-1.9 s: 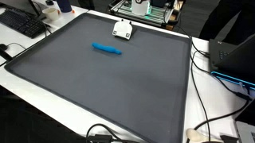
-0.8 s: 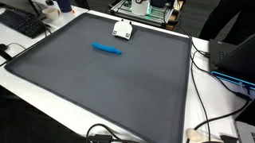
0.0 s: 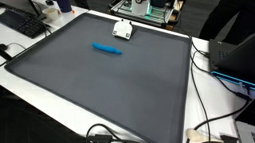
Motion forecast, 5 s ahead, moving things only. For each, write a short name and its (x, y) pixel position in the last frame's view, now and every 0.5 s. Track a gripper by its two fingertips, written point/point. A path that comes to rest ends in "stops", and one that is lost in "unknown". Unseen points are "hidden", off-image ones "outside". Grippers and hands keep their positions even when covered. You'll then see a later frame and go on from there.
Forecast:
white dough scraper: (122, 30) (122, 30) (122, 30) (122, 30) (122, 30) (122, 30) (122, 30) (122, 30) (121, 30) (120, 27) (119, 25)
gripper: outside (129, 1)/(133, 9) (130, 5)/(132, 12) (129, 10)/(128, 18) (127, 16)/(124, 25) (129, 20)/(125, 28) (127, 23)/(123, 30) (126, 28)/(124, 31) (124, 30)/(123, 31) (122, 29)/(122, 29) (122, 23)/(122, 23)

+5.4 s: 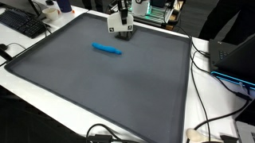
white dough scraper: (120, 23) (118, 29) (116, 34) (116, 35) (116, 37) (116, 41) (116, 44) (115, 46) (115, 47) stops
gripper: (124, 24)/(124, 24) (122, 29)/(122, 30) (117, 31)/(118, 32) (117, 32)/(118, 33) (118, 33)/(118, 33) (118, 38)/(119, 39) (118, 42)/(119, 42) (118, 43)/(118, 43) (116, 45)/(117, 45) stops

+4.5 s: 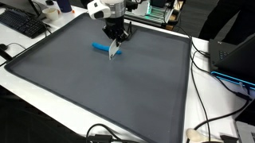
white dough scraper: (114, 48) (115, 48) (115, 48) (115, 47) (117, 45) (119, 42) (119, 40) (117, 38) (113, 39) (110, 42) (110, 44)
gripper: (117, 45)/(117, 46) (117, 46)/(117, 47) (117, 46)/(118, 46) (118, 45)/(118, 45) (119, 42)/(120, 42) (121, 39)/(121, 39) (122, 36)/(122, 36) (118, 34)/(119, 34) (114, 35)/(115, 35) (112, 39)/(113, 39) (112, 40)/(113, 40)

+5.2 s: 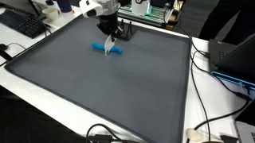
white dough scraper: (110, 44) (110, 45) (110, 46) (110, 46) (110, 46) (111, 44) (111, 43) (111, 41) (107, 38) (104, 39) (104, 41)
gripper: (112, 41)/(113, 41) (112, 42)/(113, 42) (112, 42)/(113, 43) (112, 43)/(113, 43) (112, 43)/(113, 43) (113, 41)/(114, 41) (114, 40)/(114, 40) (113, 37)/(114, 38) (109, 34)/(110, 34) (107, 35)/(107, 36) (106, 38)/(107, 38)

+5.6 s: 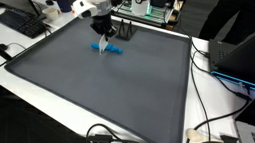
white dough scraper: (104, 43) (104, 45) (104, 45) (105, 44) (105, 43) (106, 40) (105, 38) (102, 36) (99, 37) (98, 41) (97, 42)
gripper: (106, 40)/(106, 40) (106, 41)/(106, 42) (106, 42)/(107, 42) (106, 41)/(107, 41) (107, 39)/(108, 39) (108, 36)/(109, 36) (107, 33)/(108, 33) (104, 31)/(104, 32) (101, 33)/(101, 33) (99, 37)/(100, 37) (99, 38)/(99, 38)

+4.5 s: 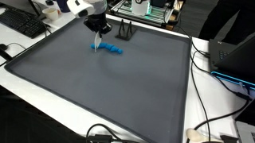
white dough scraper: (98, 41) (97, 42) (98, 43) (98, 43) (97, 43) (98, 42) (98, 41) (98, 38) (99, 30) (103, 23) (108, 19)
gripper: (99, 36)/(100, 37) (99, 38)/(99, 38) (99, 39)/(100, 39) (99, 40)/(100, 40) (99, 39)/(99, 39) (99, 38)/(100, 38) (100, 36)/(101, 37) (100, 34)/(100, 34) (100, 26)/(101, 26) (106, 19)/(107, 20) (113, 17)/(113, 17)

